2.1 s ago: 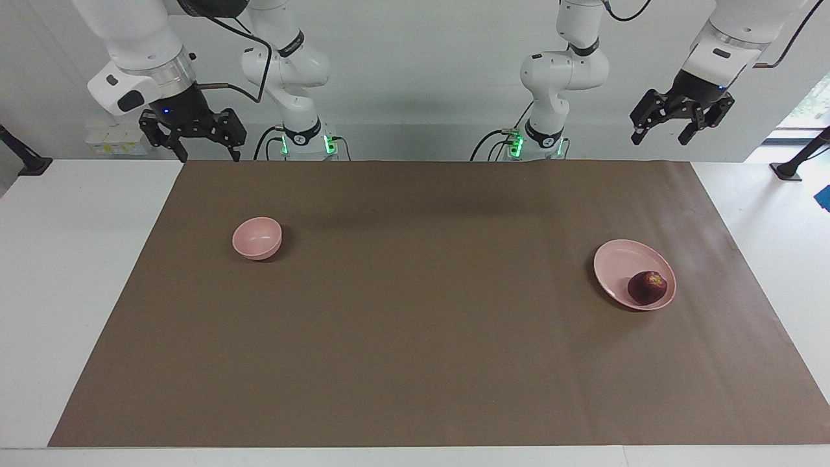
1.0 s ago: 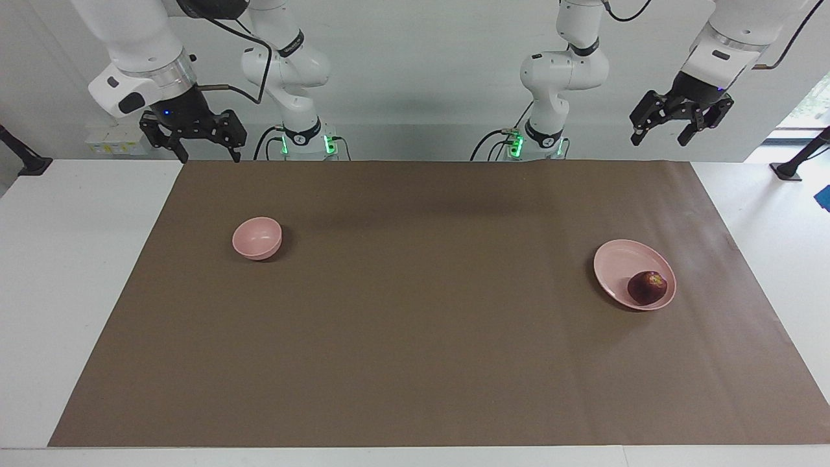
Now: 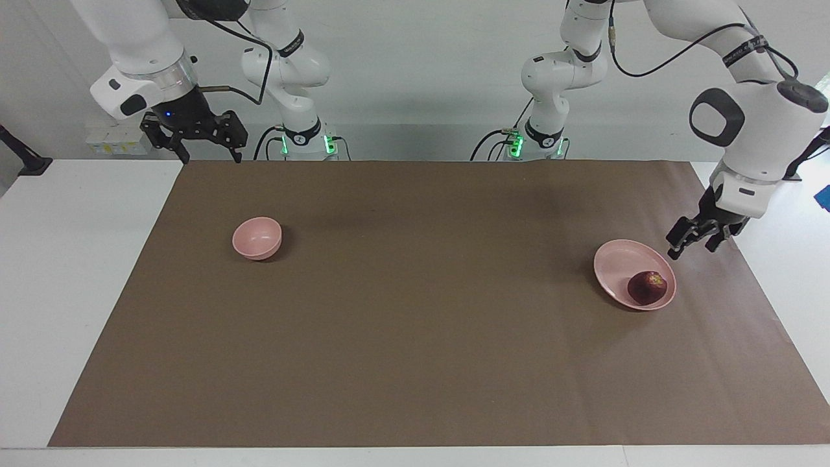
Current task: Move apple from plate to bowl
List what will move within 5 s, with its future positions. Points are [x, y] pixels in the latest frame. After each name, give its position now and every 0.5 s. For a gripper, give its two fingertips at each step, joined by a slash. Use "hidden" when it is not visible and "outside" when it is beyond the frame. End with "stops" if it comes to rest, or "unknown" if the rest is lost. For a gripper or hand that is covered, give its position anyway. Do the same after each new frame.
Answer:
dark red apple: [647, 287] [647, 287] [650, 287] [652, 287] [660, 288] [666, 287] [616, 264] [554, 243] [487, 216] [444, 193] [430, 187]
robot's left gripper: [674, 259]/[709, 251] [653, 288]/[685, 281] [641, 289]/[672, 282] [638, 289]/[662, 284] [645, 293]/[668, 289] [654, 290]/[678, 286] [613, 260]/[634, 260] [541, 239]/[559, 246] [474, 207]/[491, 220] [433, 181]/[450, 198] [419, 176]/[437, 194]
robot's right gripper: [189, 161]/[238, 160] [190, 160]/[238, 159] [191, 160]/[238, 159] [192, 160]/[239, 159] [195, 159]/[242, 157] [221, 161]/[262, 160] [274, 167]/[302, 173] [316, 184]/[330, 201] [367, 194]/[378, 217] [401, 195]/[411, 220] [417, 188]/[426, 216]

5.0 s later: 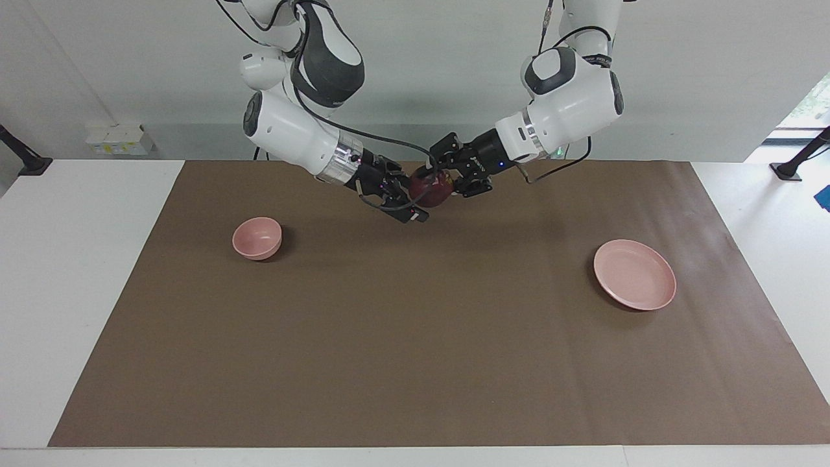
dark red apple: [429, 187] [433, 190] [433, 188] [427, 187] [407, 194] [363, 199] [304, 213] [276, 220] [251, 223] [253, 229] [256, 237]
robot's left gripper: [419, 175]/[437, 194] [421, 180]/[439, 199] [418, 177]/[436, 196] [419, 173]/[440, 195] [479, 171]/[509, 195] [562, 182]/[602, 192] [606, 162]/[652, 166] [618, 169]/[665, 171] [624, 168]/[671, 170] [622, 168]/[669, 170] [629, 168]/[675, 169]
robot's right gripper: [416, 188]/[425, 216] [425, 182]/[431, 212] [431, 181]/[437, 208] [433, 182]/[438, 206] [411, 195]/[416, 216] [361, 199]/[372, 214] [295, 217]/[316, 227] [248, 230]/[272, 239] [242, 228]/[264, 235] [241, 232]/[272, 241] [217, 232]/[256, 234]

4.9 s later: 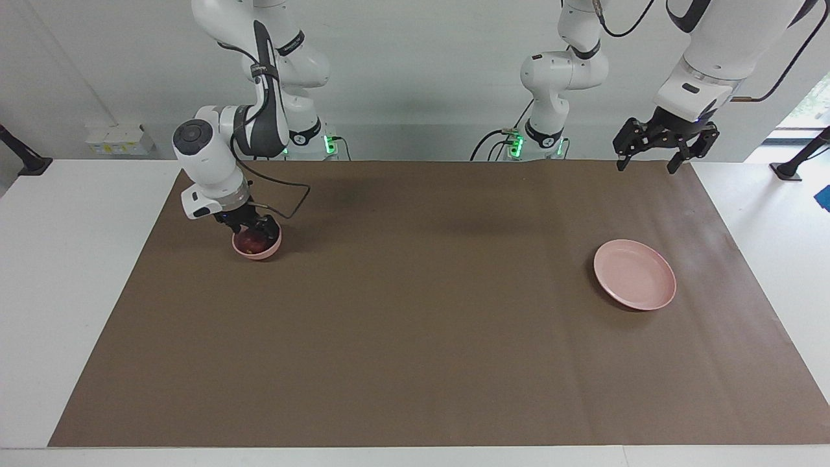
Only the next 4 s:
robot's left gripper: [626, 167]/[673, 169] [639, 156]/[687, 157] stops
robot's right gripper: [222, 234]/[260, 237] [193, 206]/[237, 208] [178, 173]/[224, 177] [182, 165]/[228, 167] stops

